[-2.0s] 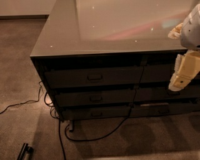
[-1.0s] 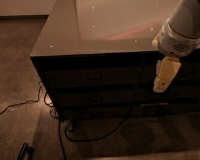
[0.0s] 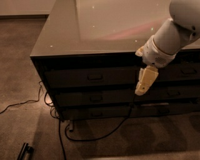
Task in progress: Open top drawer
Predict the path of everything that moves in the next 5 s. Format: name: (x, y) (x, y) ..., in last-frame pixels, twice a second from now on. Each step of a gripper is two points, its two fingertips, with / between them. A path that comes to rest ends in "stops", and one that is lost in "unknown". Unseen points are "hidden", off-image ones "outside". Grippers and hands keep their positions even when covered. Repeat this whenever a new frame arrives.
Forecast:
robot gripper with yellow fingers: (139, 93)/(137, 53) (127, 91)/(123, 51) (122, 91)/(116, 51) (120, 92)/(114, 54) (117, 93)/(112, 57) (112, 92)/(108, 58) (109, 93)/(105, 60) (110, 94)/(106, 61) (110, 92)/(107, 61) (112, 89)/(110, 60) (111, 88)/(110, 59)

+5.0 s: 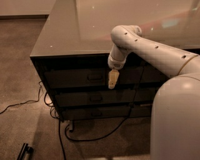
robot gripper with yellow fingers: (111, 88)/(110, 59) (107, 88)/(105, 65) (106, 87)/(104, 74) (107, 86)/(105, 79) (108, 87)/(106, 76) (109, 89)/(107, 69) (110, 91)/(108, 62) (110, 90)/(108, 62) (109, 87)/(108, 65) (109, 83)/(108, 70) (109, 79)/(109, 73)

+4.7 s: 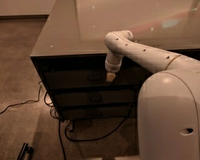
gray drawer with metal handle: (94, 78) (94, 79) (94, 80) (94, 80) (94, 81) (94, 83) (95, 84) (95, 85) (95, 89) (95, 92) (95, 92)
green chip bag: hidden (91, 61) (91, 62) (91, 62) (91, 63) (91, 65) (91, 66) (91, 68) (92, 72) (93, 76) (93, 76)
robot gripper with yellow fingers: (109, 81)/(108, 72) (110, 78)/(109, 74) (110, 78)/(109, 74) (110, 80)/(109, 72) (109, 83)/(108, 68) (113, 93)/(111, 67) (118, 101)/(116, 72) (120, 103)/(118, 82) (121, 102)/(120, 89) (123, 103)/(121, 91) (123, 103)/(121, 92)

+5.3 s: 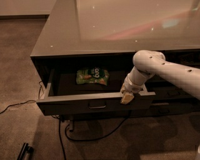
gray drawer with metal handle: (95, 92) (95, 92) (95, 92) (95, 92) (96, 96) (96, 100) (97, 101) (96, 99) stops
green chip bag: (93, 76) (93, 76) (93, 76) (93, 76) (93, 80) (93, 84) (93, 86) (93, 83) stops
robot gripper with yellow fingers: (123, 103)/(121, 92) (123, 110)/(119, 88) (123, 118)/(116, 85) (122, 120)/(114, 89) (121, 118)/(116, 97) (122, 117)/(118, 104) (122, 119)/(119, 106) (125, 125)/(119, 98) (125, 125)/(117, 91) (124, 121)/(114, 85) (123, 118)/(111, 79)

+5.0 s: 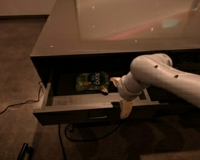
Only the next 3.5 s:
gray drawer with metal handle: (96, 98) (96, 98) (96, 98) (96, 98) (96, 98) (96, 99) (97, 102) (97, 102)
green chip bag: (93, 82) (93, 82) (93, 82) (93, 82) (93, 82) (93, 84) (93, 88) (93, 88)
robot gripper with yellow fingers: (123, 118)/(111, 79) (117, 103)/(111, 81) (114, 91)/(112, 86) (115, 95)/(114, 91) (116, 99)/(115, 97) (117, 104)/(116, 101) (118, 107)/(117, 104) (118, 108)/(117, 106)

